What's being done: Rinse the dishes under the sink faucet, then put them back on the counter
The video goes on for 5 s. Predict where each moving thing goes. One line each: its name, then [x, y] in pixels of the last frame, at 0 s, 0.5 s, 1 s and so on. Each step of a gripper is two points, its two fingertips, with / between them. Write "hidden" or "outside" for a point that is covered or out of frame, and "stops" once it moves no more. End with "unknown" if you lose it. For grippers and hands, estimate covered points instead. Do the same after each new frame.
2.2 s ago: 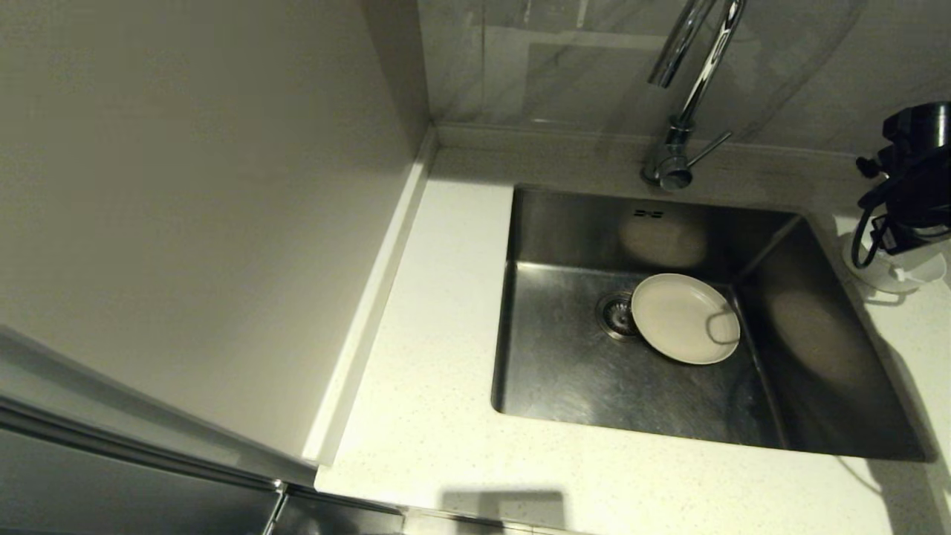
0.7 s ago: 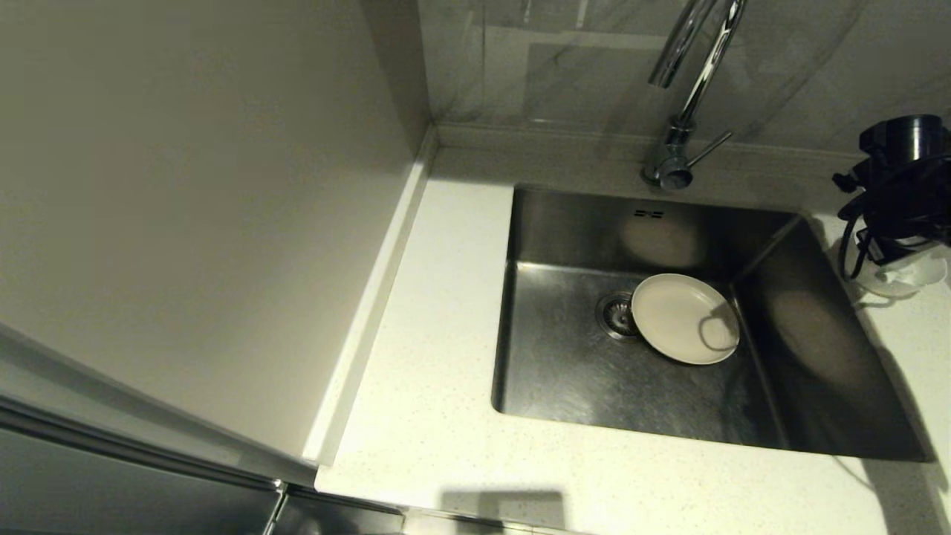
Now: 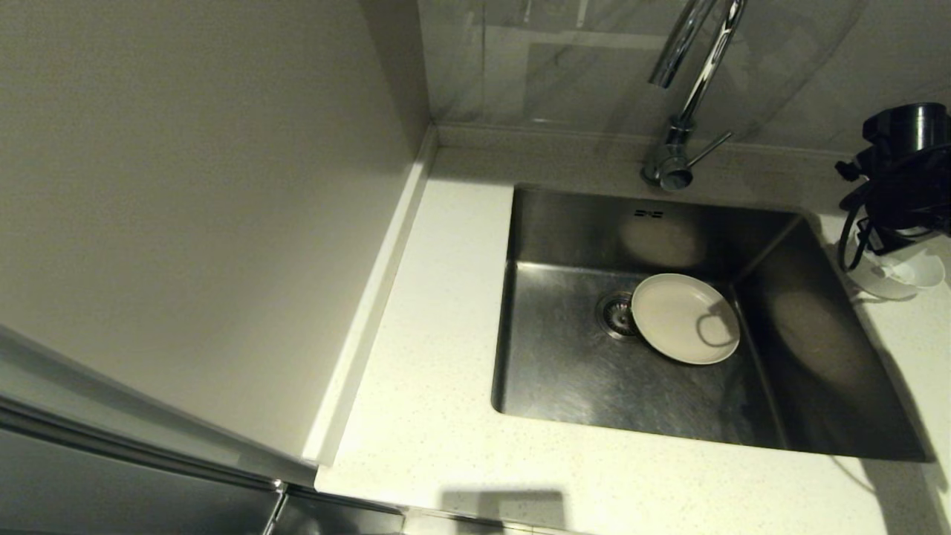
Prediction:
robot's right gripper: [908, 228]/outside [892, 221]/outside [910, 239]/outside [917, 244]/outside [912, 247]/outside [915, 232]/outside [910, 228]/outside [913, 233]/outside [904, 248]/outside [900, 280]/outside [879, 280]/outside

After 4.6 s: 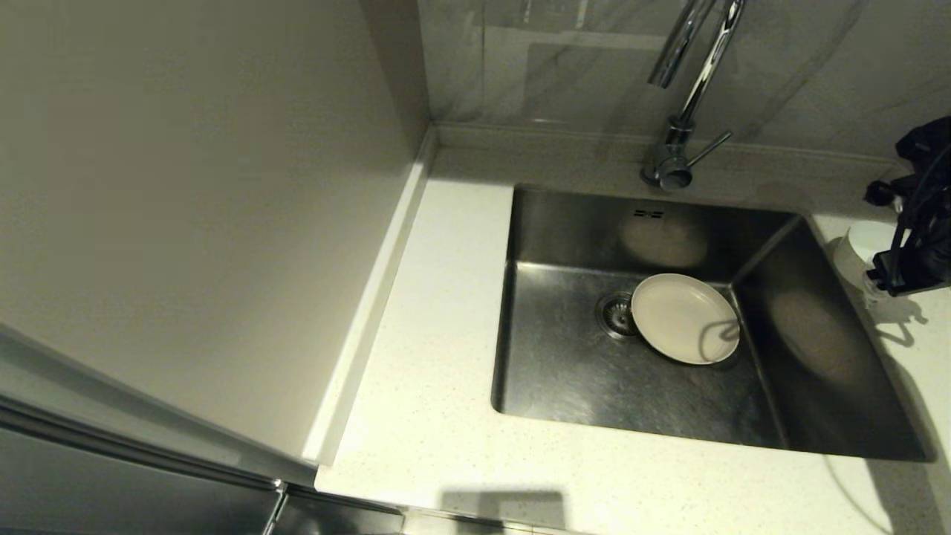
white bowl: [877, 262] [877, 262] [877, 262] [877, 262] [877, 262] [877, 262] [874, 258] [872, 254] [816, 184] stops
robot's right gripper: [894, 281]/outside [877, 280]/outside [881, 271]/outside [856, 275]/outside [850, 269]/[945, 292] [854, 267]/[947, 289] [855, 263]/[947, 283] [871, 265]/[931, 278] [898, 271]/[905, 272] [899, 268]/[906, 269] [901, 259]/[909, 260]

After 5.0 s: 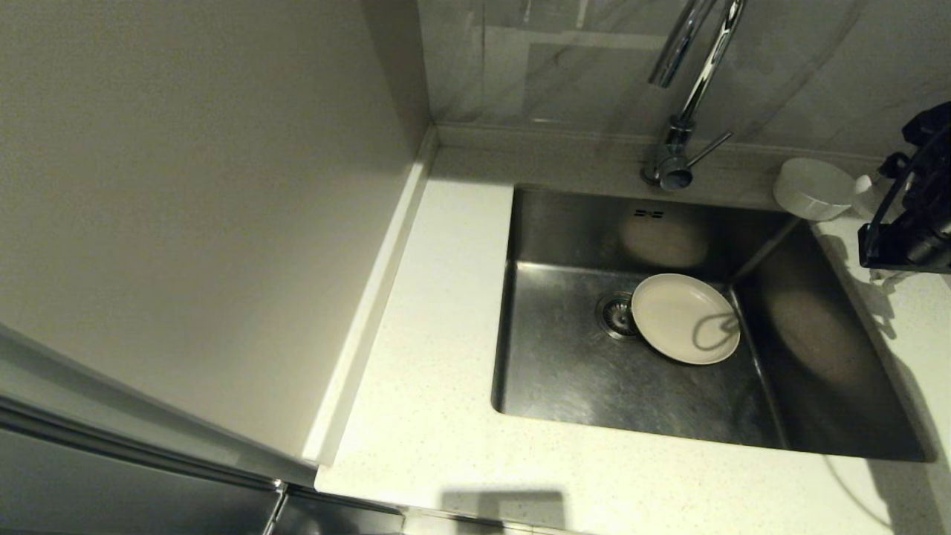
white soup spoon: [878, 217] [793, 256] [739, 287] [712, 311] [688, 321] [683, 323] stops
robot's right gripper: [901, 259]/[909, 260] [833, 288]/[839, 288] [784, 313]/[790, 312] [762, 328]/[767, 327] [748, 334]/[758, 331] [731, 336]/[772, 324] [733, 292]/[794, 280] [756, 250]/[834, 236] [833, 236]/[934, 229] outside outside

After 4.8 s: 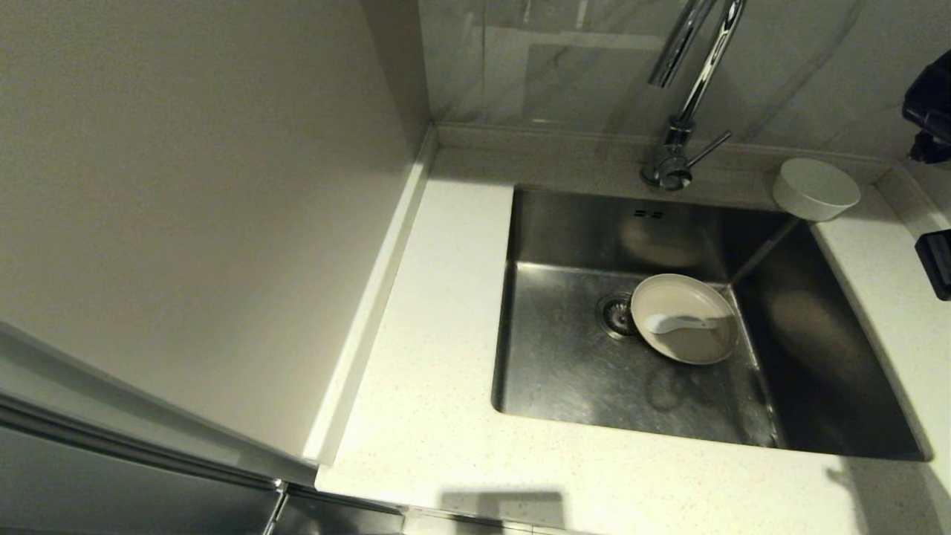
robot's right gripper: outside [938, 235]/outside [893, 172]/outside [848, 179]/[903, 131] [824, 201]/[872, 150] [812, 206]/[860, 155] [807, 218]/[855, 168] [798, 221]/[845, 172] [796, 224]/[843, 175] [812, 209]/[833, 189] [823, 198]/[824, 196]

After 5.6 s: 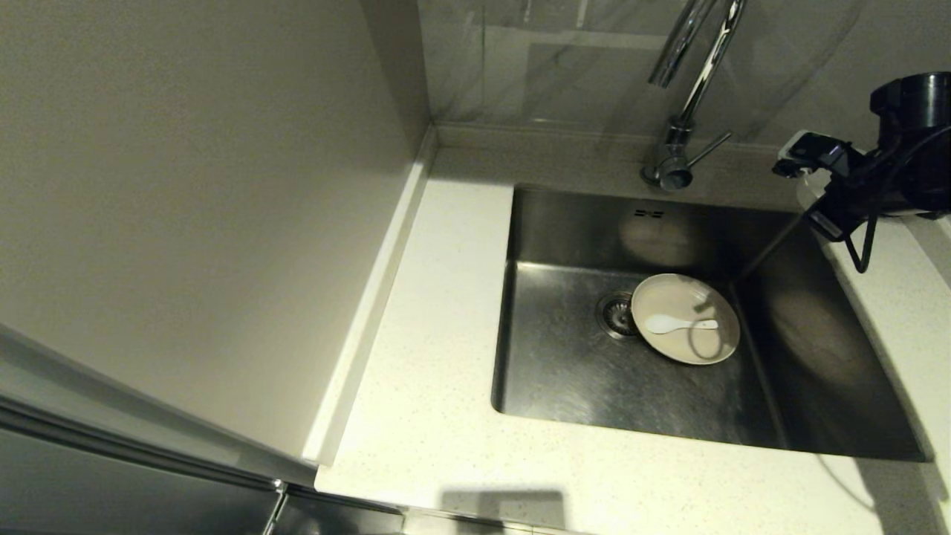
white bowl: [838, 183] [809, 228] [763, 272] [712, 291] [650, 301] [606, 315] [572, 301] [570, 289] [587, 286] [601, 287] [605, 290]
robot's right gripper: [840, 188]/[842, 187] [803, 229]/[805, 227] [767, 268]/[768, 266] [716, 278]/[718, 276] [648, 312]/[649, 311] [594, 322]/[595, 320] [552, 284]/[553, 283] [553, 291]/[554, 290] [582, 280]/[583, 280] [597, 268]/[598, 268] [596, 273]/[597, 272]

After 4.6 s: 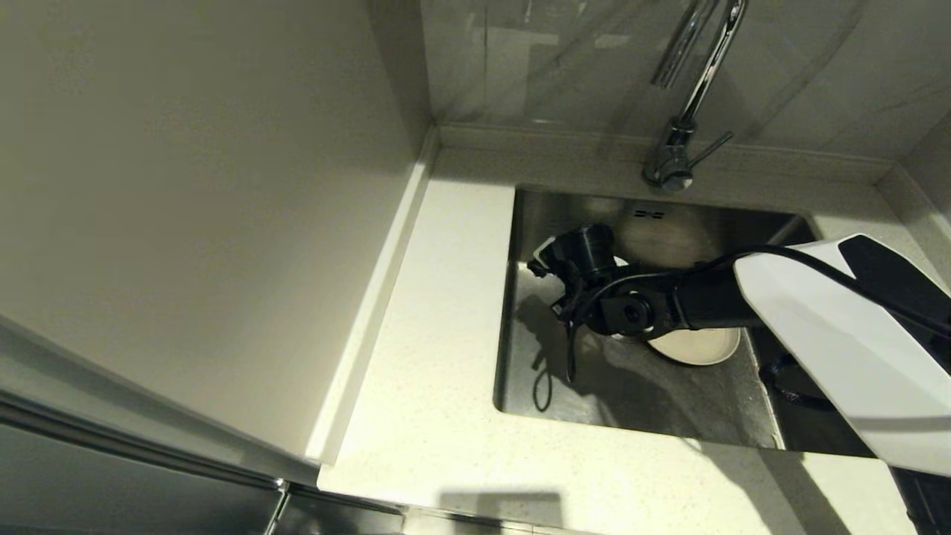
white bowl: [602, 287] [606, 291] [606, 296] [606, 300] stops
robot's right gripper: [596, 271]/[597, 270] [599, 274]/[600, 274] [606, 281]/[607, 281] [606, 284]/[607, 283] [597, 287]/[620, 272] [597, 267]/[637, 243] [690, 254]/[735, 233] [895, 220]/[898, 220] [936, 166]/[939, 167] [869, 144]/[871, 145] [844, 111]/[846, 112]

